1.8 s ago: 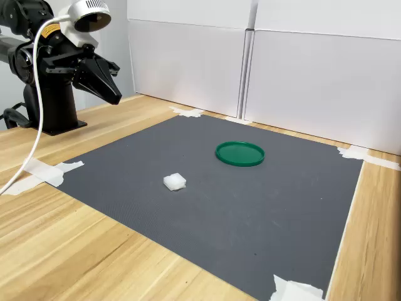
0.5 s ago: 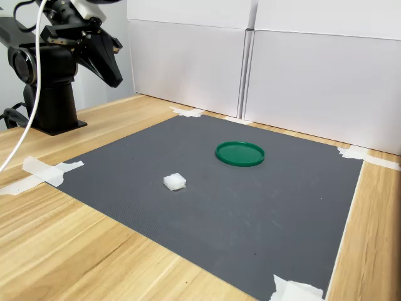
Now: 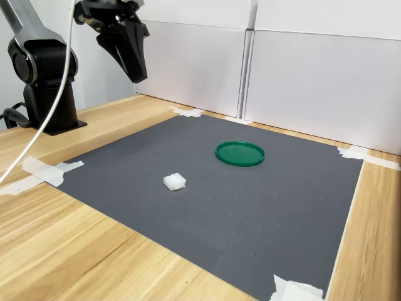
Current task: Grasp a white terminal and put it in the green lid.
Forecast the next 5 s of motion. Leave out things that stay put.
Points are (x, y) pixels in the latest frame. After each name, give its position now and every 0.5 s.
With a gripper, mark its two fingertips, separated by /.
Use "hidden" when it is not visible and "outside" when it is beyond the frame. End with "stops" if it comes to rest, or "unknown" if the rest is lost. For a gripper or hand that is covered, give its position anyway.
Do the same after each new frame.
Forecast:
gripper: (140, 81)/(140, 81) (152, 89)/(152, 89) (139, 102)/(139, 102) (145, 115)/(145, 122) (156, 113)/(157, 129) (151, 143)/(158, 165) (163, 154)/(175, 177) (163, 159)/(175, 182) (163, 159)/(174, 182) (162, 130)/(173, 148) (179, 115)/(192, 129)

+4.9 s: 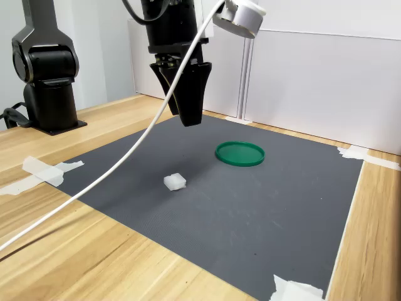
gripper: (180, 113)/(192, 126) (172, 144)/(182, 162) (172, 167)/(180, 192) (174, 176)/(183, 203) (175, 175)/(183, 202) (183, 136)/(195, 155) (178, 128)/(190, 143) (166, 152)/(176, 170) (168, 164)/(179, 183) (170, 170)/(181, 191) (169, 174)/(179, 196)

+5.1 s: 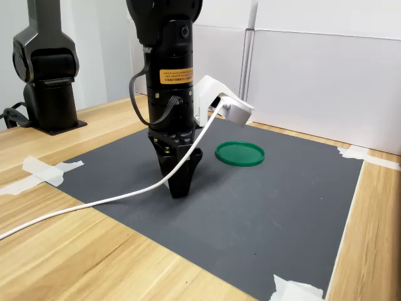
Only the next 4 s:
white terminal block: (175, 183) (180, 167) (211, 147) (235, 135) (235, 149) stops
gripper: (169, 173)/(179, 196) (176, 165)/(181, 176) (211, 127)/(221, 134) (227, 135)/(239, 142) (227, 146)/(240, 152) (237, 132)/(257, 141) (275, 32)/(279, 29) outside (133, 49)/(133, 49)

